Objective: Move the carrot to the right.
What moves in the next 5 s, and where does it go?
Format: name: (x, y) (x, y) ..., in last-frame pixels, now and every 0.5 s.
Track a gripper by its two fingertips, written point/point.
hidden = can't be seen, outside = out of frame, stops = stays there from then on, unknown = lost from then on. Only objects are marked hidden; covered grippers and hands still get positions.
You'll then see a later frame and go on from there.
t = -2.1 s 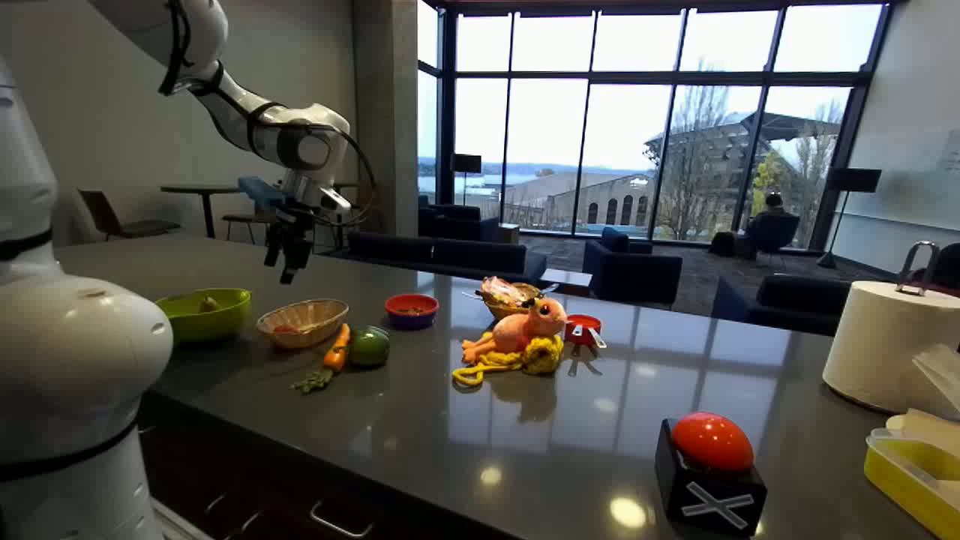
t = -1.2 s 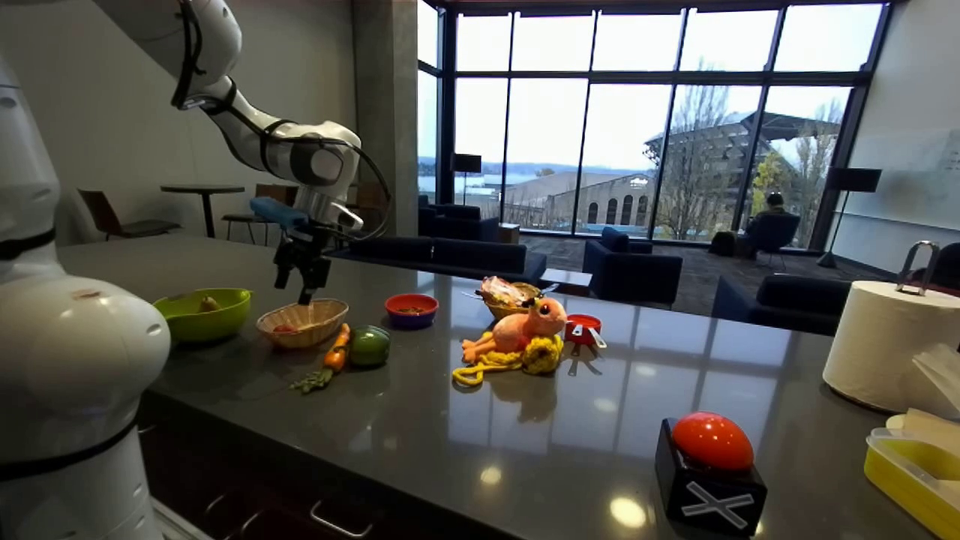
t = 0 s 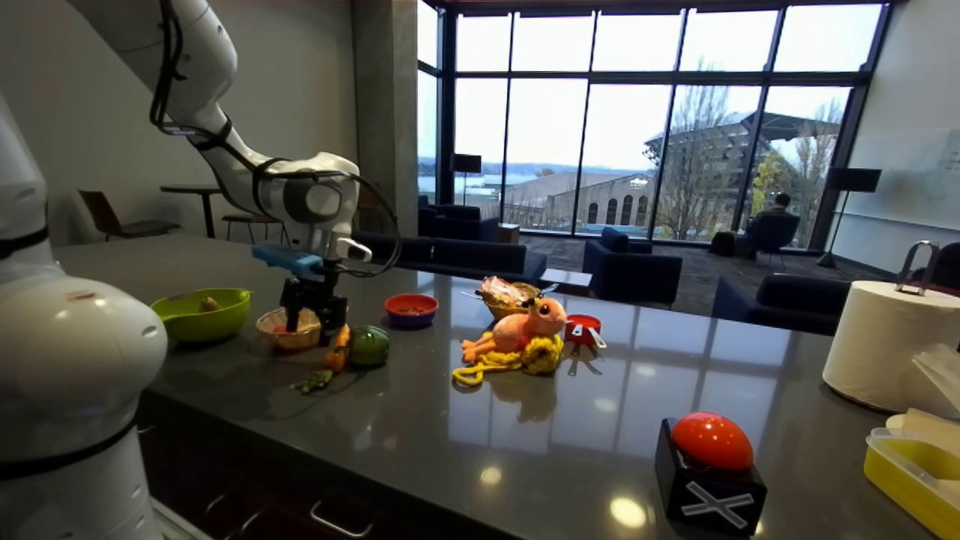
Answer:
orange toy carrot: (331, 357) (331, 357) (331, 357) (331, 357) (329, 358) (325, 346) (319, 328) (314, 310) (326, 307) (328, 306) (346, 307)
gripper: (323, 346)/(292, 332) (326, 365)/(296, 350) (336, 372)/(305, 359) (344, 369)/(316, 359) (338, 372)/(324, 367) (326, 359)/(313, 354) (312, 342)/(297, 337) (321, 318)/(307, 315) (326, 320)/(313, 317) (316, 318)/(307, 316) (326, 322)/(326, 316)

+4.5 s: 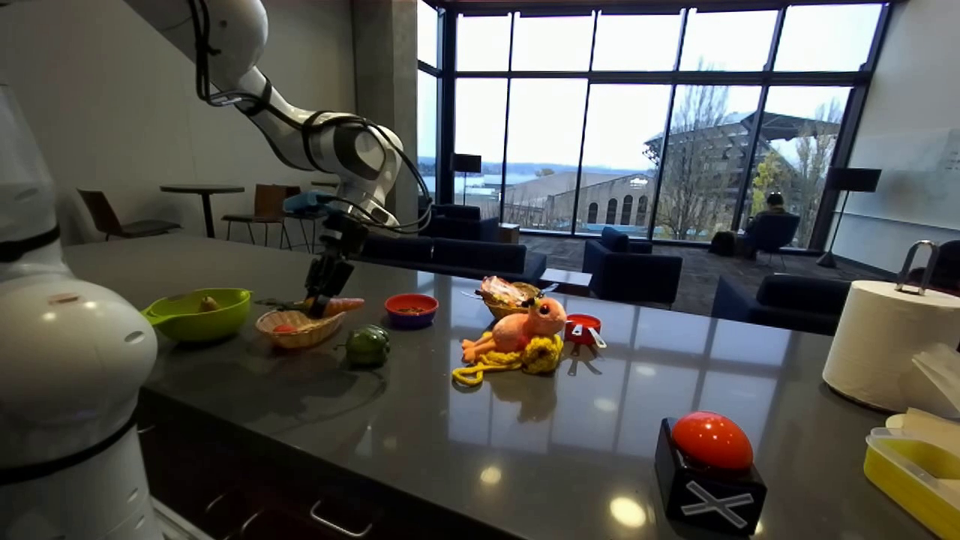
orange toy carrot: (329, 306) (347, 307) (366, 307) (376, 307) (396, 321) (402, 330) (409, 339) (410, 341) (409, 342) (411, 349) (415, 363)
gripper: (315, 318)/(307, 315) (327, 322)/(327, 316) (343, 322)/(349, 315) (351, 320)/(364, 314) (370, 331)/(388, 326) (382, 340)/(403, 337) (395, 341)/(416, 340) (398, 341)/(419, 341) (397, 341)/(417, 341) (399, 347)/(420, 347) (402, 365)/(422, 364)

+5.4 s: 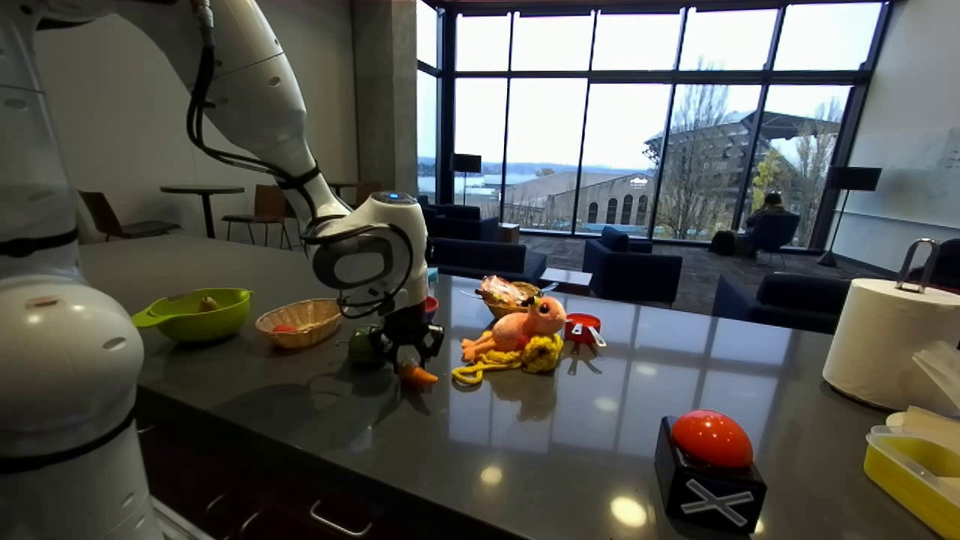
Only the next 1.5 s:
gripper: (397, 371)/(422, 370) (387, 343)/(429, 333) (365, 304)/(404, 289) (343, 292)/(374, 274)

